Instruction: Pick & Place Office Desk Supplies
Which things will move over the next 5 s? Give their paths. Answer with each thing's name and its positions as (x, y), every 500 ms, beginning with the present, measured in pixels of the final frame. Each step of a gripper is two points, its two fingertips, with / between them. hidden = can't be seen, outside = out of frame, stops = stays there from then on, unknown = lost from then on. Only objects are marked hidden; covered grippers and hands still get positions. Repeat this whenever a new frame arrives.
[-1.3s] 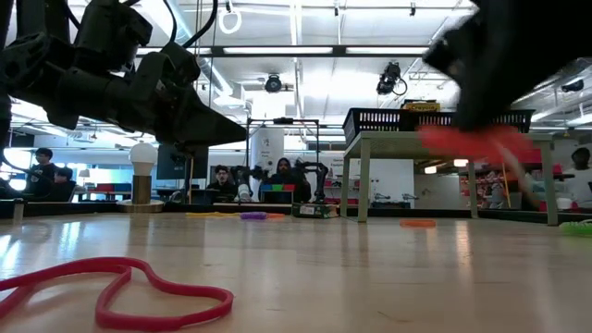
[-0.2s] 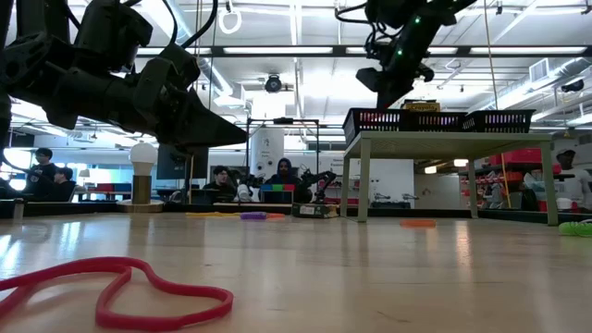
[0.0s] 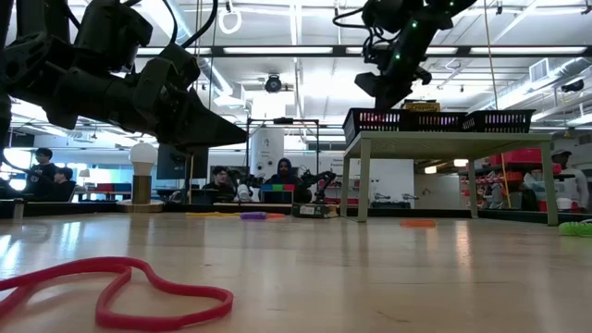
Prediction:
orange rubber band: (417, 223) (417, 223) (417, 223) (417, 223) (417, 223) (410, 221) (387, 222) (375, 222) (379, 211) (405, 148) (450, 75)
robot's left gripper: (246, 138)/(245, 136) (245, 139)/(245, 137) (238, 156)/(238, 154) stops
robot's right gripper: (376, 112)/(379, 112) (380, 100)/(390, 97) (397, 67)/(398, 67) (429, 143)/(430, 143) (405, 206)/(414, 205) (399, 228)/(404, 226) (401, 220)/(401, 220) (382, 210)/(389, 208) (383, 225)/(384, 224) (389, 141)/(389, 141) (438, 40)/(438, 40)

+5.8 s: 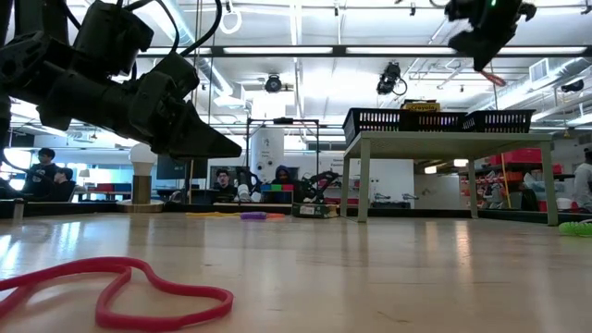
robot's right gripper: (477, 69)/(477, 69) (490, 112)/(490, 112) (486, 108)/(495, 99) (514, 88)/(514, 88) outside outside outside outside outside outside (544, 166)/(540, 166)

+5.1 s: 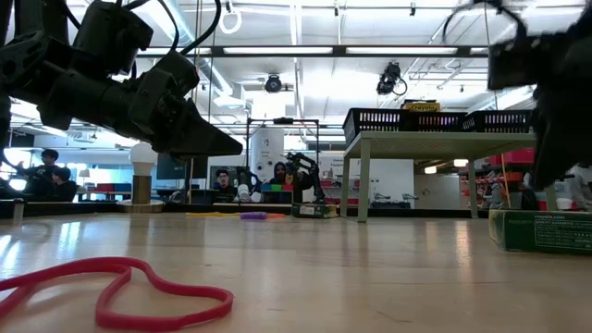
Crayola crayon box: (546, 231) (545, 233) (544, 236) (527, 225) (488, 195) (451, 179) (421, 188) (411, 207) (411, 223) (405, 221) (397, 175)
robot's right gripper: (541, 183)/(535, 185) (537, 216)/(532, 222) (543, 219)/(534, 228) (535, 222)/(534, 224) (472, 116)/(471, 116) (441, 130)/(441, 130) (425, 140)/(425, 140) (442, 165)/(440, 161) (465, 203)/(446, 181) (435, 214)/(429, 202) (413, 147)/(413, 147)

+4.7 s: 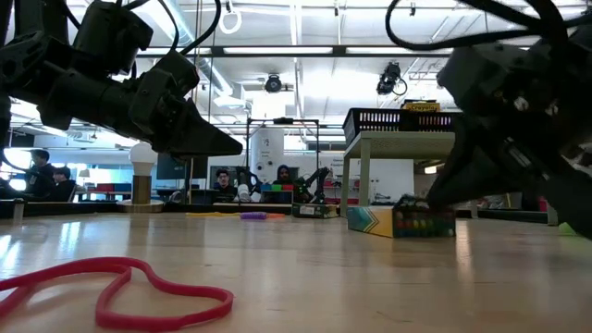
Crayola crayon box: (401, 220) (393, 145) (395, 80) (410, 56) (423, 72) (430, 88) (429, 97) (428, 102) (430, 105) (428, 110) (426, 112)
robot's right gripper: (432, 204)/(431, 202) (402, 110)/(402, 110) (403, 28)/(403, 28) (416, 17)/(416, 17) (425, 45)/(425, 45) (429, 59)/(429, 59) (428, 69)/(428, 69) (424, 76)/(424, 76) (426, 80)/(426, 80) (423, 81)/(422, 79) (419, 74)/(420, 69)

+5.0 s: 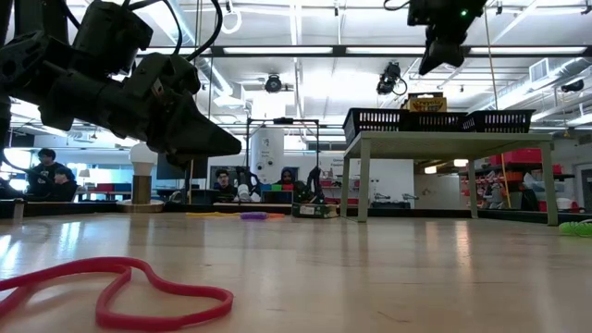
yellow rubber band: (214, 215) (214, 215) (214, 215) (214, 215) (214, 215) (214, 215) (225, 209) (255, 195) (284, 180) (303, 181) (312, 178)
robot's left gripper: (239, 150)/(239, 147) (240, 148)/(240, 144) (243, 144)/(244, 141) (251, 176)/(253, 176) (227, 193)/(236, 193) (209, 207)/(220, 210) (213, 219)/(219, 221) (226, 191)/(226, 191) (281, 145)/(281, 144) (315, 139)/(315, 139) (320, 127)/(320, 127)
robot's right gripper: (419, 74)/(420, 69) (398, 63)/(398, 63) (426, 61)/(426, 61) (444, 99)/(444, 99) (446, 103)/(445, 104) (446, 105)/(446, 106) (446, 106)/(446, 106) (448, 114)/(447, 115) (420, 119)/(415, 120) (335, 164)/(341, 155) (317, 156)/(320, 153)

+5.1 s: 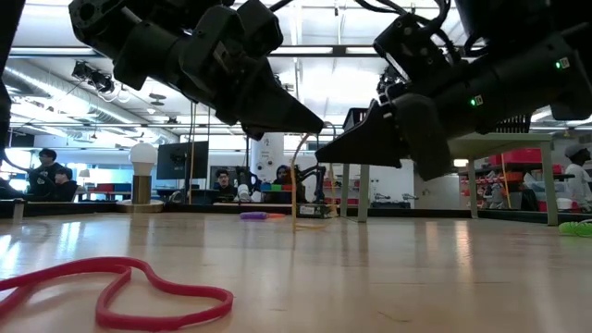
yellow rubber band: (314, 177) (350, 166) (429, 67) (460, 61) (473, 107) (478, 113) (479, 111) (487, 112) hidden hidden hidden
robot's left gripper: (319, 127)/(319, 127) (306, 108)/(306, 102) (274, 100)/(273, 93) (267, 104)/(269, 98) (267, 105)/(268, 100) stops
robot's right gripper: (318, 155)/(319, 153) (358, 113)/(358, 113) (421, 7)/(421, 7) (460, 26)/(460, 26) (477, 83)/(477, 83) (479, 96)/(493, 89) (474, 94)/(494, 88) (487, 101)/(488, 101) (471, 120)/(477, 116) (477, 98)/(496, 89) (467, 83)/(492, 78)

